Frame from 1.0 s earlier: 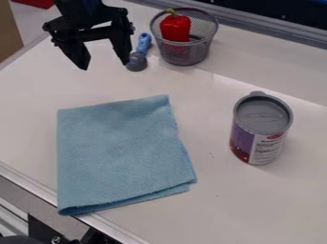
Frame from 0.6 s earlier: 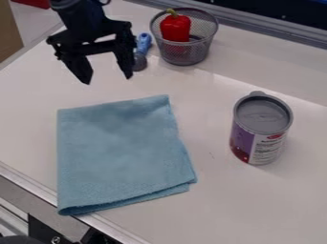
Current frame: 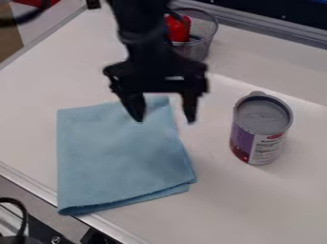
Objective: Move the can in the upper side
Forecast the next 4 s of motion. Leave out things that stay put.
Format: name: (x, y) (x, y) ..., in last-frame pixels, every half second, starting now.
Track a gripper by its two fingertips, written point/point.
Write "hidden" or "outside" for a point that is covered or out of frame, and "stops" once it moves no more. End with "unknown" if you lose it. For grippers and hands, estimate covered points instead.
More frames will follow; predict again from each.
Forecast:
can with purple and white label: (261, 129) (261, 129) (262, 128) (265, 119) (265, 92) (266, 65) (267, 58) stops
black robot gripper: (139, 121)/(191, 122) (191, 157)/(247, 160) (227, 161)/(283, 164) (247, 146)/(300, 146) (248, 119)/(294, 119) (248, 93)/(289, 92) (246, 88)/(286, 86) (228, 88)/(272, 86) (196, 86)/(242, 83)

